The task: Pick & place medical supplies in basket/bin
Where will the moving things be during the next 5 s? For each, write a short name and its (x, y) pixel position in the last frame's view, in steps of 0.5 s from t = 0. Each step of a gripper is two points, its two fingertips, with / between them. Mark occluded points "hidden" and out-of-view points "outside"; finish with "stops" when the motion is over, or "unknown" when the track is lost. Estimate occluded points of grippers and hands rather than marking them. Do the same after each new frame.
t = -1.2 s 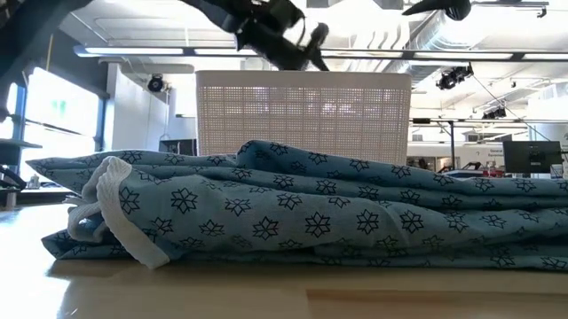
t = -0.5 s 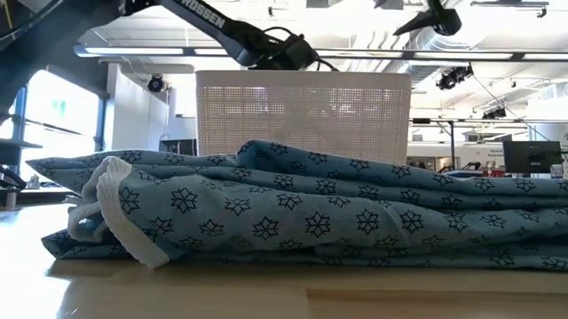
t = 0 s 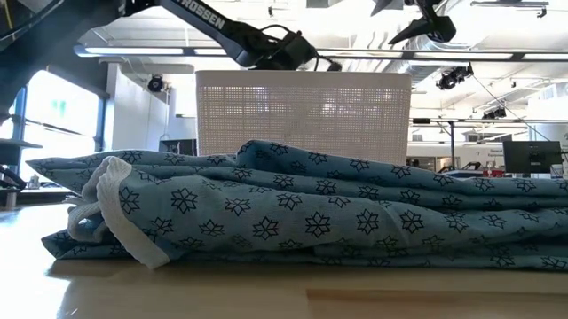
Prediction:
robot's left gripper: (335, 133)/(355, 108) (358, 83)/(371, 49) (338, 8)/outside outside outside (175, 17)/(175, 17) (140, 75)/(140, 75) (115, 123)/(115, 123) (116, 130)/(116, 130) (136, 107)/(136, 107) (142, 98)/(142, 98)
robot's right gripper: (370, 20)/(387, 45) (377, 28)/(395, 51) (374, 9)/(389, 36) (392, 1)/(401, 22) (410, 14)/(411, 17) (442, 30)/(442, 30) (452, 59)/(452, 59) (448, 92)/(448, 92) (437, 101)/(437, 102) stops

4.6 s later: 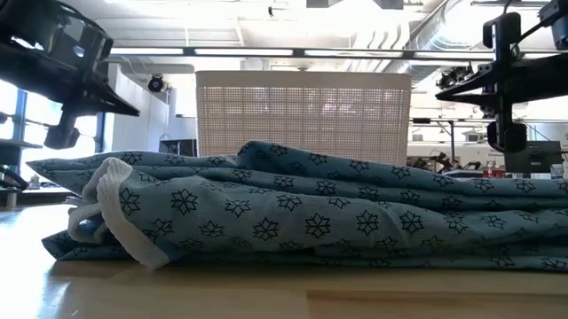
robot's left gripper: (138, 106)/(138, 106) (144, 93)/(144, 93) (145, 111)/(145, 108) (150, 115)/(151, 111) (145, 127)/(148, 117) (145, 128)/(147, 118) (146, 102)/(147, 91) (153, 78)/(152, 65) stops

